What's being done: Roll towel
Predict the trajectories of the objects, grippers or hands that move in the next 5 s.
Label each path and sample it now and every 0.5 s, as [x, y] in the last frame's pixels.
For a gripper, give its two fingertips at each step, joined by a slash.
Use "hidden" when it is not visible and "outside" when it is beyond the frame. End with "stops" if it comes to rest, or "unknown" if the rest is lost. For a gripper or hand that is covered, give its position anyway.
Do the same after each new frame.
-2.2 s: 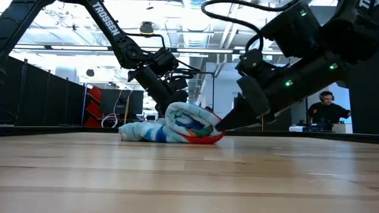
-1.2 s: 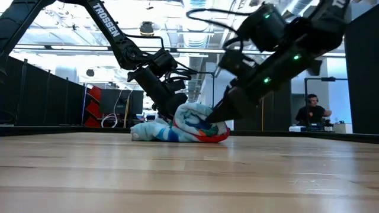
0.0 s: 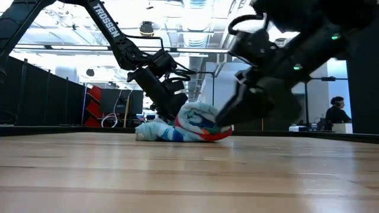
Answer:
colorful patterned towel: [189, 125] [183, 125] [179, 126] [177, 127] [186, 127] [201, 127] [224, 126] [208, 120] [196, 120] [190, 123] [191, 126]
left gripper: [188, 125]/[193, 123] [182, 125]/[187, 123] [178, 124]/[183, 122] [173, 121]/[181, 120] [175, 124]/[184, 122] [181, 131]/[191, 128] [197, 133]/[206, 129] [193, 131]/[202, 127] [183, 127]/[192, 124] [183, 118]/[193, 116] [190, 111]/[199, 110]
right gripper: [214, 121]/[219, 126] [203, 94]/[206, 97] [190, 100]/[195, 104] [185, 111]/[191, 116] [201, 109]/[206, 112] [226, 104]/[230, 104] [246, 121]/[254, 124] [234, 105]/[240, 108] [228, 105]/[234, 108] [229, 108]/[233, 110] [231, 112]/[235, 115]

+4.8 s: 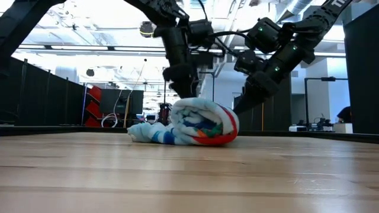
colorful patterned towel: [191, 125] [189, 126] [207, 127] [226, 125] [205, 119] [197, 122] [193, 120] [203, 112] [233, 107] [228, 111] [224, 112]
left gripper: [190, 107]/[198, 106] [189, 118]/[200, 116] [187, 132]/[198, 128] [204, 130]/[212, 127] [187, 123]/[195, 120] [170, 126]/[177, 123] [171, 130]/[182, 128] [189, 131]/[198, 127] [217, 135]/[223, 130] [205, 132]/[211, 128] [197, 132]/[204, 128]
right gripper: [231, 112]/[235, 115] [230, 112]/[235, 115] [256, 128]/[262, 130] [249, 124]/[259, 128] [236, 111]/[244, 116] [231, 115]/[239, 120] [224, 111]/[231, 116] [225, 98]/[233, 103] [243, 89]/[251, 94] stops

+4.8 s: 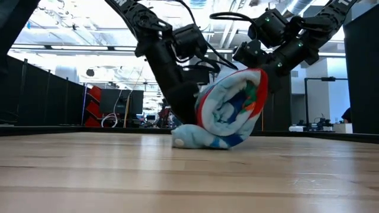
colorful patterned towel: [224, 114] [225, 110] [225, 107] [230, 104] [238, 104] [238, 106] [234, 107] [232, 108] [232, 108] [235, 108] [236, 108]
left gripper: [196, 130]/[203, 127] [199, 134]/[206, 129] [202, 137]/[209, 132] [211, 140]/[217, 134] [222, 141]/[227, 136] [213, 130]/[218, 126] [203, 99]/[206, 97] [209, 78]/[213, 76] [217, 90]/[222, 87] [221, 110]/[227, 105] [221, 114]/[227, 109]
right gripper: [245, 92]/[252, 98] [240, 87]/[247, 93] [236, 82]/[243, 88] [233, 78]/[240, 83] [232, 80]/[238, 85] [231, 86]/[237, 91] [232, 88]/[237, 93] [232, 89]/[237, 94] [232, 89]/[237, 94] [236, 84]/[243, 90] [231, 68]/[245, 83]

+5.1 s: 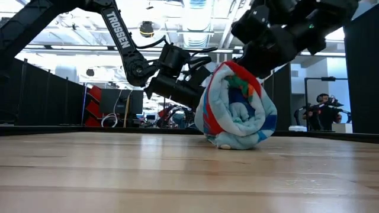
colorful patterned towel: [236, 108] [235, 121] [252, 122] [255, 119] [254, 119] [251, 121] [249, 120] [251, 119] [249, 118] [245, 117] [244, 118]
left gripper: [221, 114]/[227, 109] [221, 115]/[227, 110] [222, 118]/[228, 112] [223, 118]/[229, 113] [223, 118]/[229, 113] [224, 113]/[231, 108] [234, 110]/[242, 105] [238, 114]/[245, 109] stops
right gripper: [229, 64]/[245, 82] [218, 91]/[238, 102] [235, 95]/[256, 101] [250, 68]/[266, 85] [254, 78]/[270, 94] [252, 92]/[269, 107] [251, 93]/[268, 109] [263, 104]/[280, 120] [270, 116]/[283, 129] [274, 128]/[283, 137] [273, 128]/[281, 135]

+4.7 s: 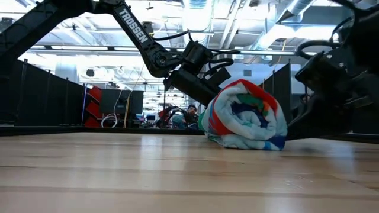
colorful patterned towel: [244, 117] [245, 118] [245, 119] [246, 120] [247, 118] [248, 120] [250, 121] [251, 122] [259, 128] [255, 122] [255, 122]
right gripper: [275, 133]/[282, 140] [272, 124]/[280, 132] [269, 116]/[277, 125] [271, 105]/[281, 113] [265, 80]/[275, 87] [257, 96]/[269, 105] [257, 89]/[266, 94] [235, 75]/[243, 80] [233, 101]/[244, 109] [253, 73]/[265, 79] [234, 98]/[250, 103]

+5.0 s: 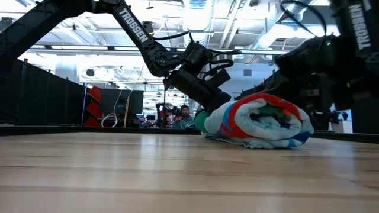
left gripper: [235, 117]/[242, 112] [233, 117]/[240, 112] [232, 117]/[239, 112] [229, 116]/[236, 111] [223, 110]/[230, 107] [218, 105]/[225, 103] [215, 100]/[220, 98] [213, 98]/[217, 97] [213, 101]/[218, 99] [213, 103]/[218, 100] [210, 106]/[215, 103]
right gripper: [234, 98]/[250, 103] [252, 100]/[266, 106] [270, 102]/[281, 109] [277, 99]/[287, 108] [241, 79]/[258, 90] [223, 80]/[241, 90] [219, 93]/[233, 100] [217, 96]/[229, 103] [218, 84]/[233, 95] [220, 71]/[237, 87] [223, 85]/[242, 93]

